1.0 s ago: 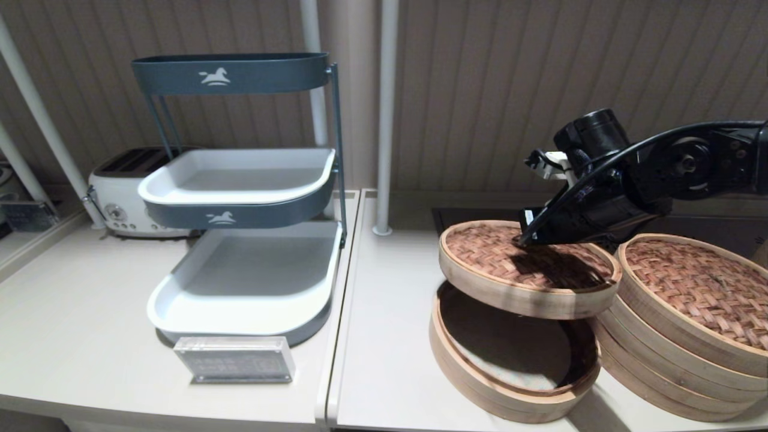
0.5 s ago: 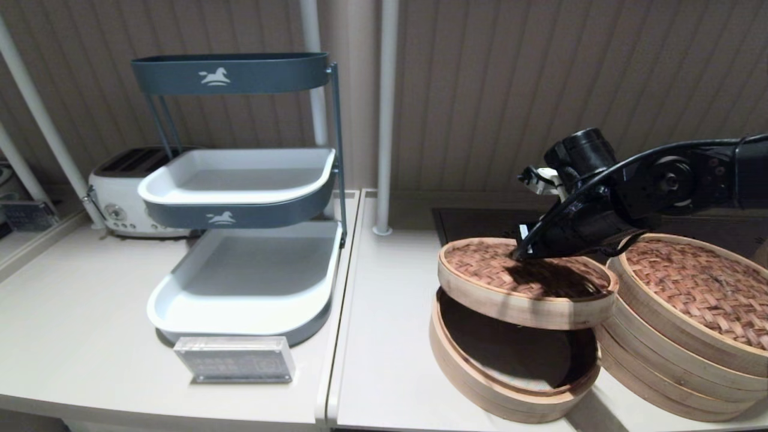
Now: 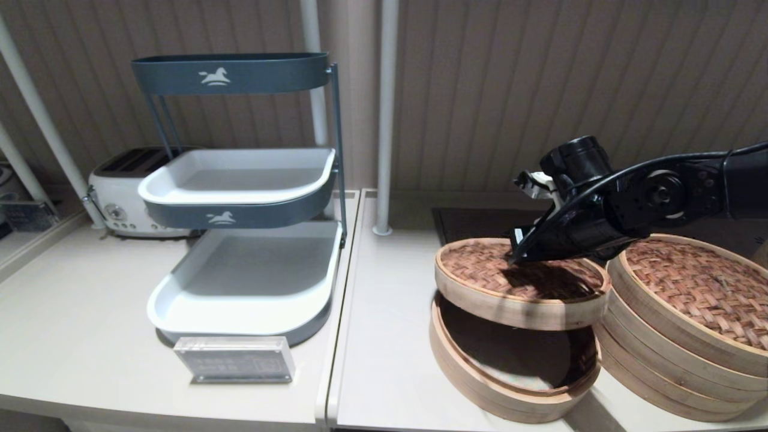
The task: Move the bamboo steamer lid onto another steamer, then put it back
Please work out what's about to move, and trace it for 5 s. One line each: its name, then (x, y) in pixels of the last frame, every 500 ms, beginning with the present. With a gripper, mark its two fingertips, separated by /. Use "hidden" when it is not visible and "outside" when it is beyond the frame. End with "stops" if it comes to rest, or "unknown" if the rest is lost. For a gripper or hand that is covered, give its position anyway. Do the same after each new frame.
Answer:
woven bamboo steamer lid: (522, 282) (518, 296) (519, 309) (522, 317) (523, 323) stops
robot's right gripper: (515, 253)/(517, 252) (512, 267)/(514, 266) (517, 280)/(519, 280) (516, 297)/(518, 297) (521, 299)/(522, 298) (522, 304)/(524, 303) (524, 304)/(526, 304) (525, 306)/(527, 305) (509, 306)/(542, 301) (518, 274)/(570, 268) (597, 253)/(629, 251)

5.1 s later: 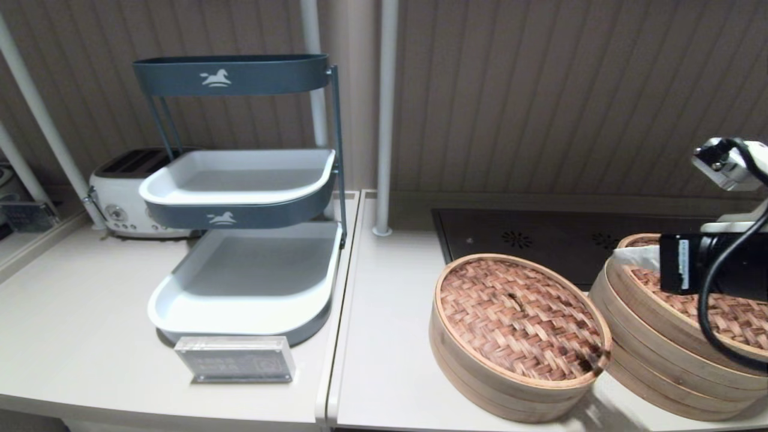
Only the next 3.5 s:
robot's right gripper: (616, 252)/(631, 252) (716, 278)/(719, 278) outside outside outside outside outside outside

